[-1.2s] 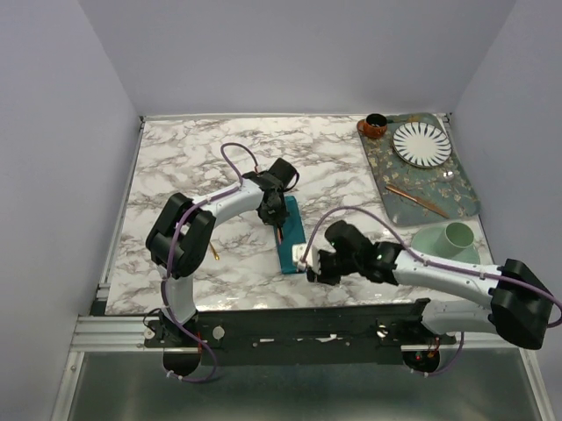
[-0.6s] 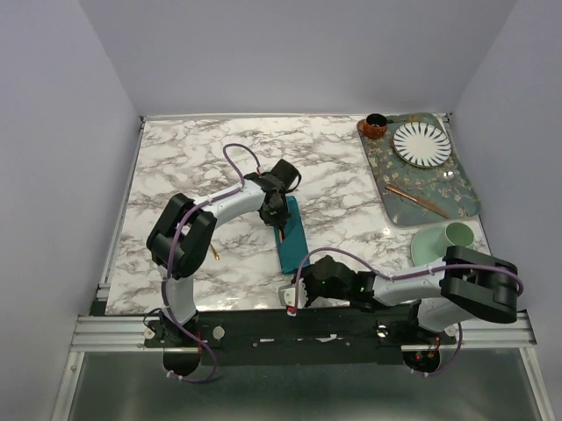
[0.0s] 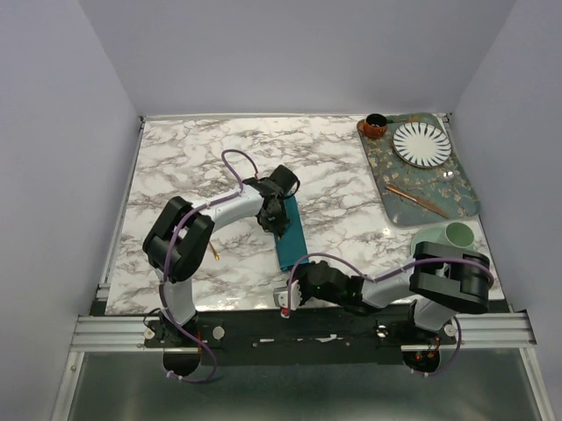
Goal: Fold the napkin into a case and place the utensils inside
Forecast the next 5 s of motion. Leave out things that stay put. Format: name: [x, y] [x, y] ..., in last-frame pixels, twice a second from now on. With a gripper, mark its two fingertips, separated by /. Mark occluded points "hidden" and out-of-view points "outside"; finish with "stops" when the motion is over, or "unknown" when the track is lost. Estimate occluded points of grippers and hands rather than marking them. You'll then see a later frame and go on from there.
teal folded napkin: [291, 232] [290, 231] [288, 229] [285, 225] stops
iridescent knife: [278, 224] hidden [277, 217] [276, 213] stops
gold spoon: [202, 230] [202, 230] [202, 230] [202, 230] [209, 225] [235, 208] [261, 190] [279, 184] [283, 195] [285, 200] [282, 185]
robot's left gripper: [281, 232]/[281, 232] [277, 231]/[284, 229] [259, 194]/[267, 192] [195, 211]/[204, 208] [189, 224]/[198, 222] [195, 223]/[200, 221] [234, 178]/[234, 178] [277, 167]/[277, 167] [282, 175]/[282, 175] [284, 187]/[284, 187] [278, 166]/[278, 166]
robot's right gripper: [290, 268]/[290, 266] [292, 267]/[292, 264] [290, 266]/[290, 263] [281, 262]/[280, 258] [285, 267]/[285, 262] [294, 272]/[294, 267] [294, 272]/[293, 267] [290, 267]/[289, 263] [290, 263]/[289, 258] stops

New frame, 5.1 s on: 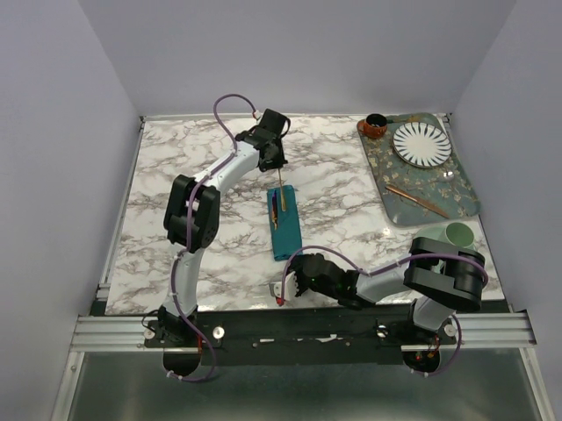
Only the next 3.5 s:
gold spoon: [281, 183] [281, 194] [282, 199] stops
robot's left gripper: [278, 166]/[278, 166] [279, 183]/[279, 183] [280, 199]/[280, 199] [284, 208]/[284, 208] [283, 210]/[287, 209] [276, 172]/[286, 170] [233, 141]/[260, 138] [216, 150]/[242, 152]
robot's right gripper: [291, 260]/[291, 256] [291, 260]/[291, 256] [291, 260]/[290, 255] [291, 260]/[290, 255] [291, 260]/[290, 255] [291, 259]/[291, 254] [286, 250]/[290, 223] [344, 179]/[369, 158]

